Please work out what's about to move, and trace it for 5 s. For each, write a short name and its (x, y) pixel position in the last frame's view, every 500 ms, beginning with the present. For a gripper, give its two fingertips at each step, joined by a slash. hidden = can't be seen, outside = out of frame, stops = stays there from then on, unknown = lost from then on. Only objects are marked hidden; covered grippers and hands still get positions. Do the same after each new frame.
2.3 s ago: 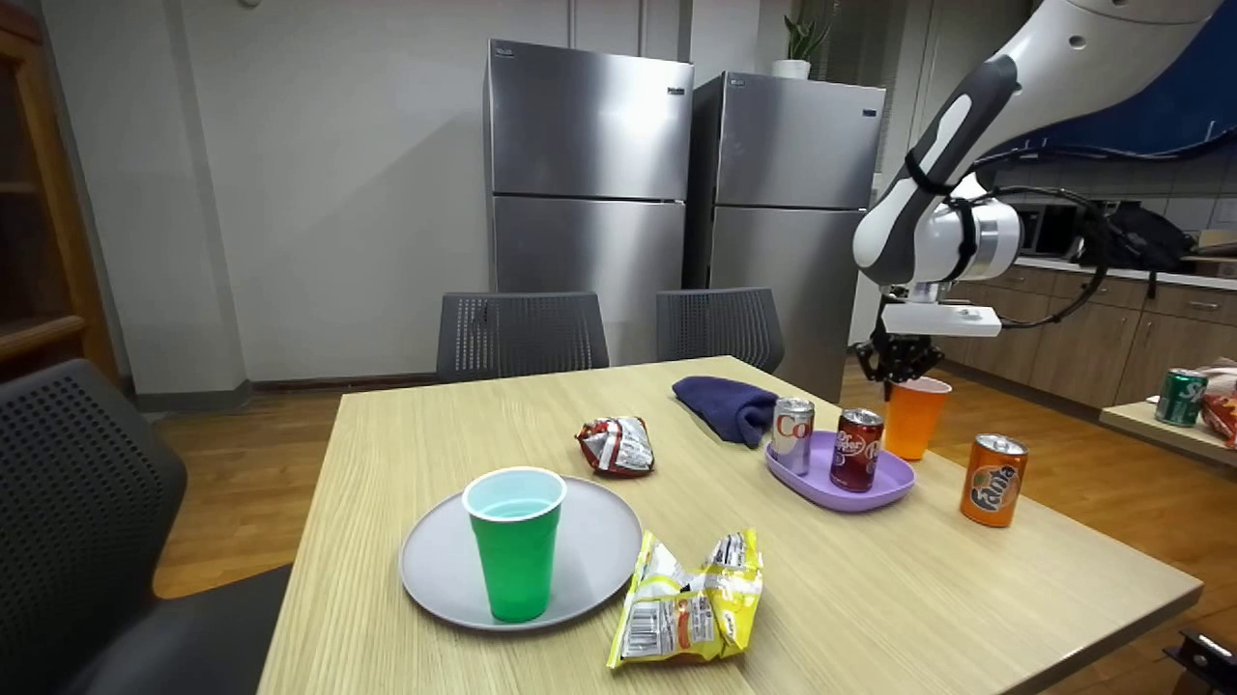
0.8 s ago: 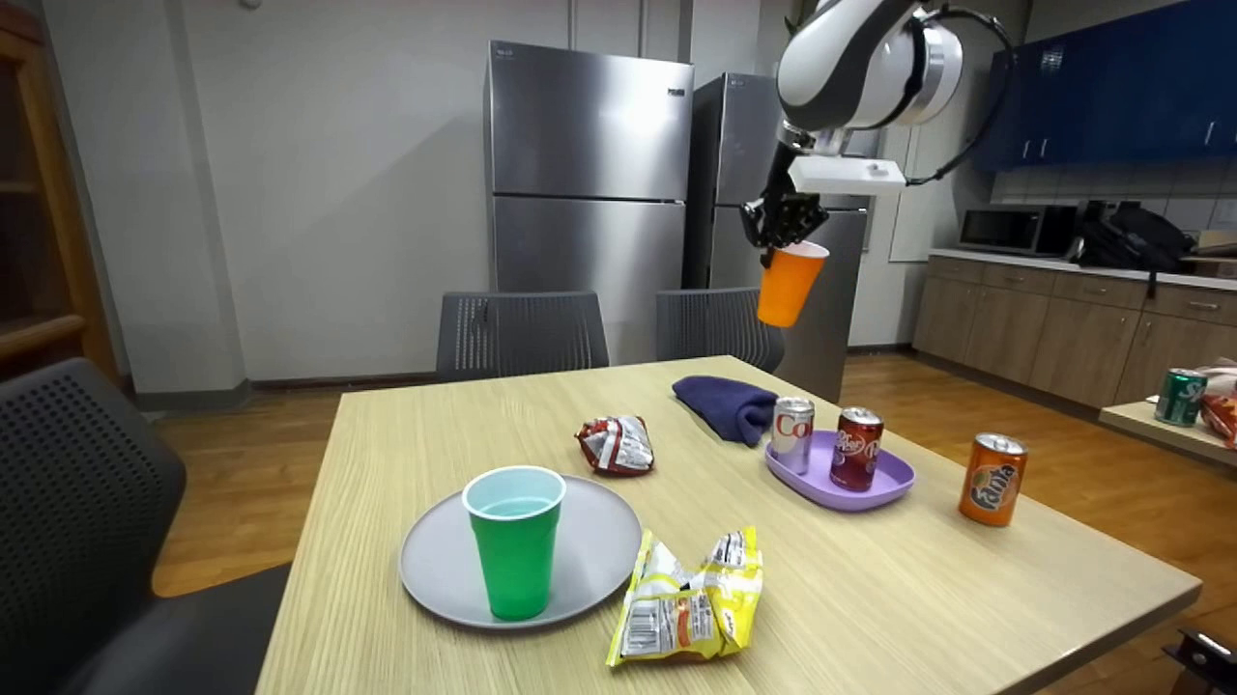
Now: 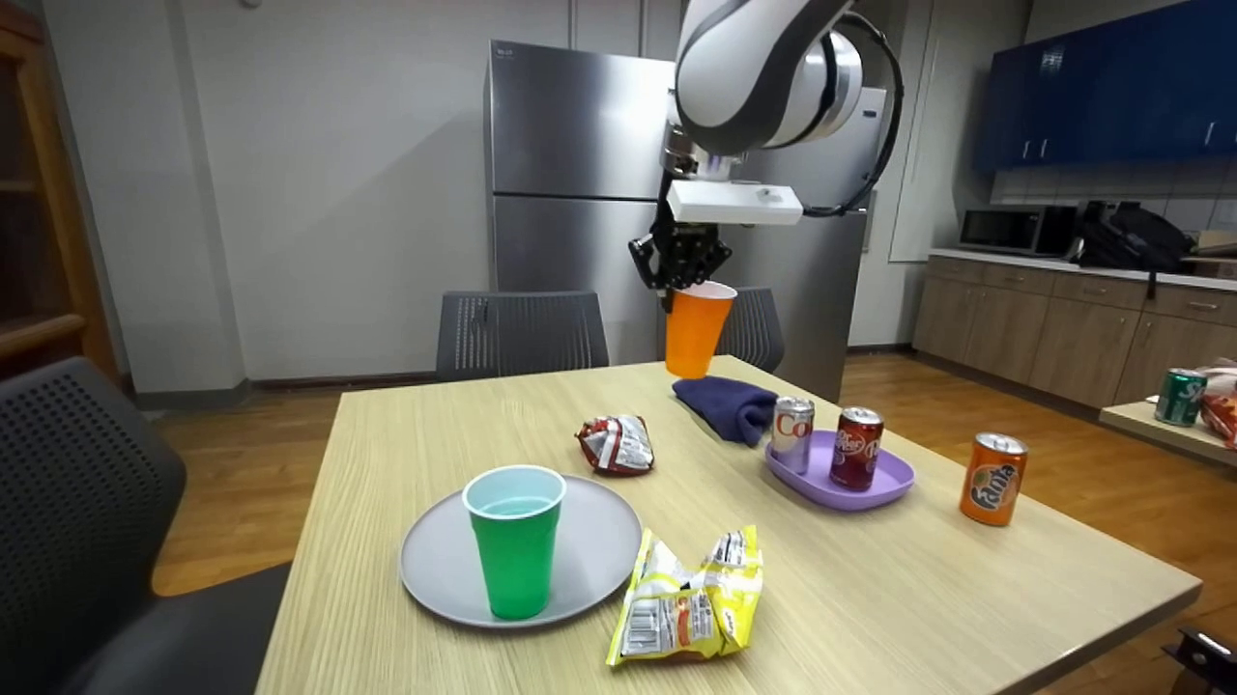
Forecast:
orange plastic cup: (698, 328) (647, 368) (610, 390) (575, 411) (552, 428) (565, 435) (577, 442) (587, 449) (589, 459) (582, 468) (582, 469)
gripper: (669, 311)/(665, 311) (617, 352)/(613, 352) (553, 371)/(549, 371) (520, 401)/(516, 402) (513, 414)/(508, 415) (511, 408)/(507, 409) (535, 419)/(531, 420) (555, 430)/(551, 431) (556, 441)/(552, 442) (561, 450)/(544, 454) (588, 407)/(531, 417)

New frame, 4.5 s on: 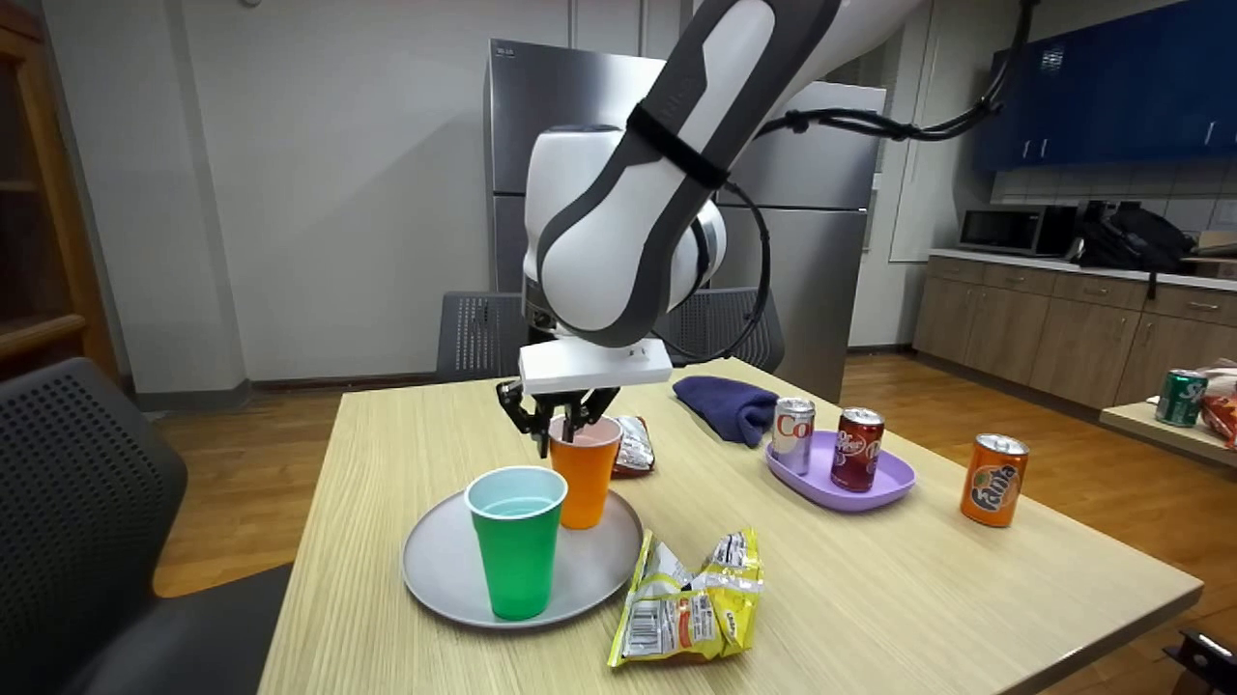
gripper: (563, 449)/(543, 454) (591, 402)/(532, 413) (642, 349)/(577, 361) (701, 328)/(637, 338) (697, 335)/(633, 346) (705, 335)/(642, 346) (750, 321)/(688, 330) (782, 312)/(721, 320) (828, 305)/(766, 314) (865, 309)/(803, 315) (912, 322)/(851, 332)

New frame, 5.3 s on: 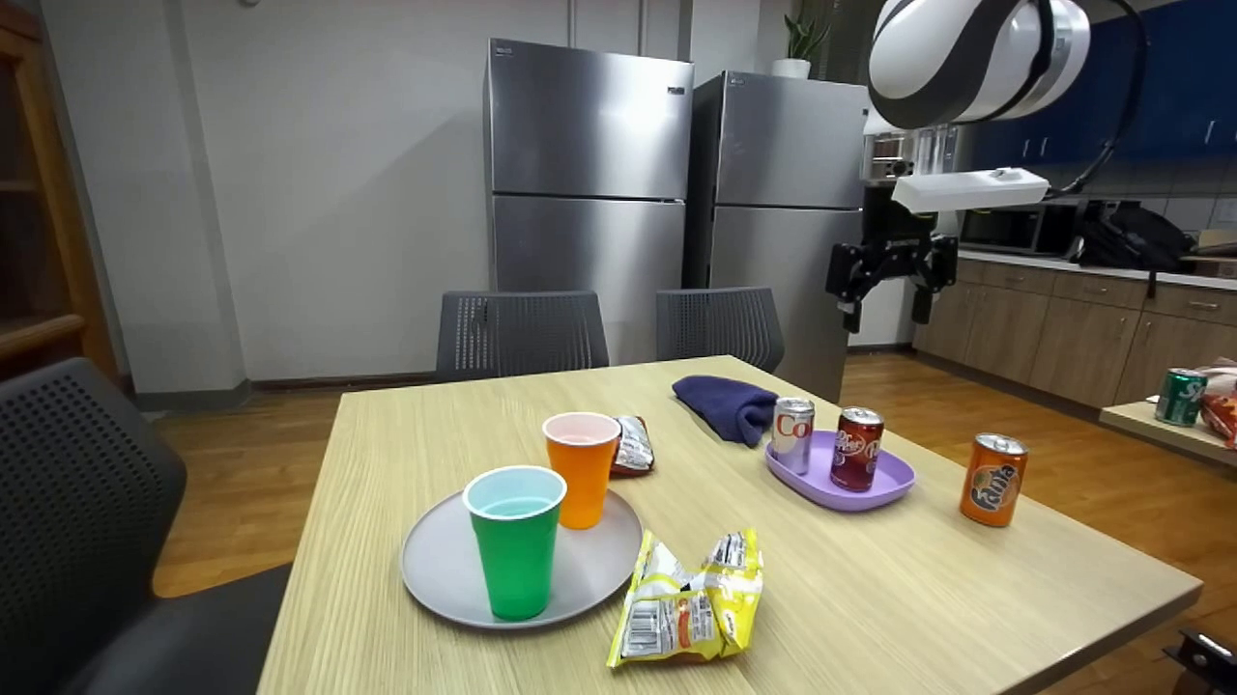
gripper: (916, 322)/(855, 333) (917, 323)/(856, 333) (937, 322)/(877, 332) (1016, 333)/(951, 342) (1062, 376)/(992, 385) (1062, 404)/(989, 411) (1052, 425)/(977, 428) (1050, 445)/(973, 446) (1047, 456)/(970, 455) (1036, 455)/(973, 454) (1025, 450)/(975, 448)

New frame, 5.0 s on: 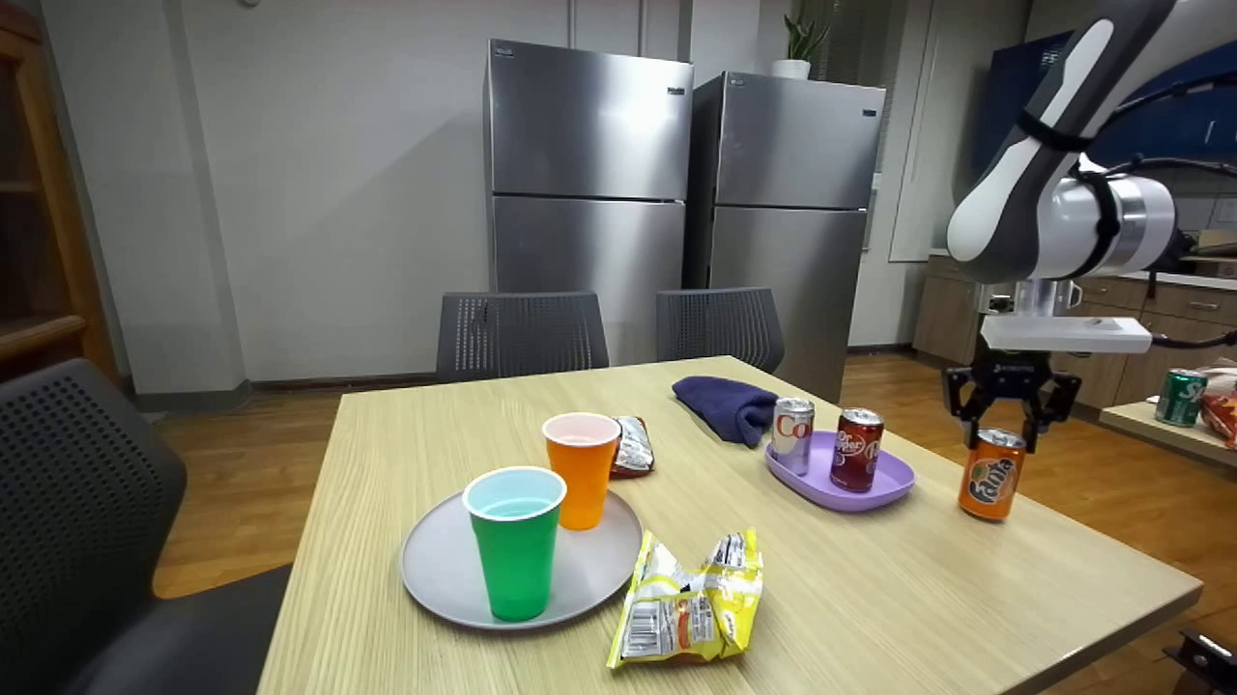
orange Fanta can: (992, 475) (971, 427) (928, 404) (887, 409) (866, 402) (851, 408) (843, 421) stops
gripper: (1025, 450)/(975, 448) (1005, 403)/(957, 401) (959, 383)/(913, 379) (914, 396)/(871, 390) (896, 386)/(855, 379) (879, 394)/(838, 387) (869, 407)/(828, 399) (875, 409)/(826, 400) (887, 372)/(826, 362) (910, 327)/(848, 322) (928, 320)/(869, 317)

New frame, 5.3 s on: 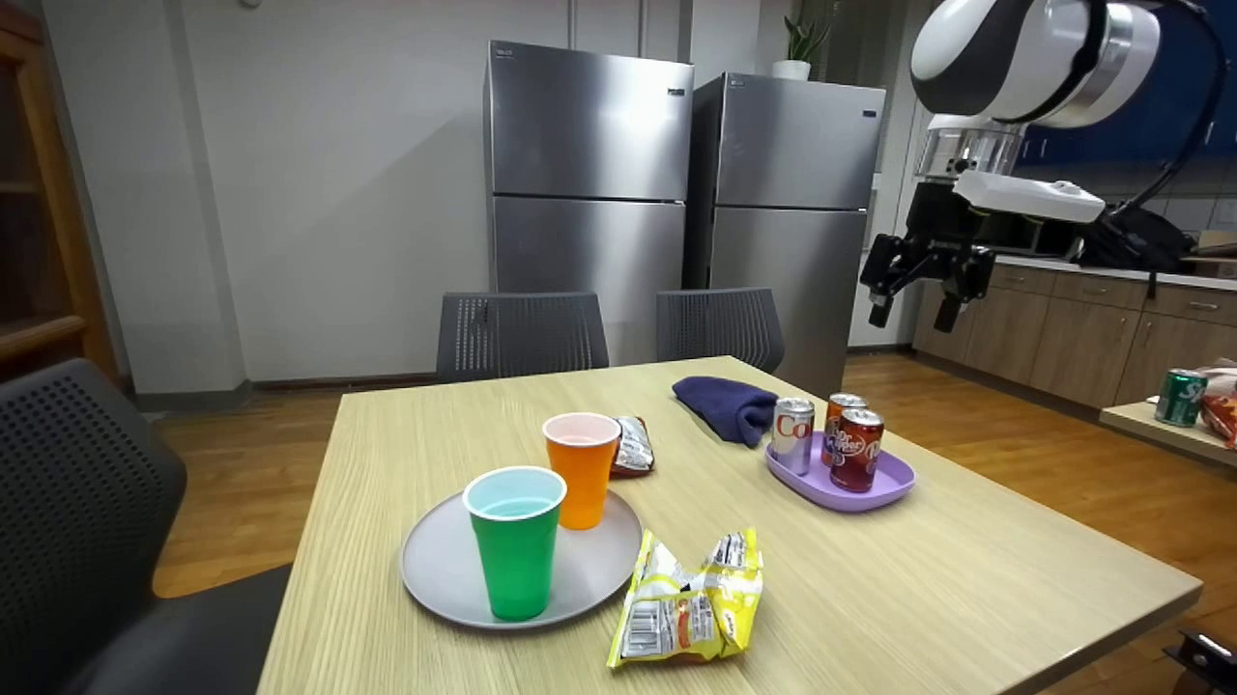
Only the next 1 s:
gripper: (939, 330)/(882, 327) (964, 344)/(910, 342) (973, 345)/(922, 344)

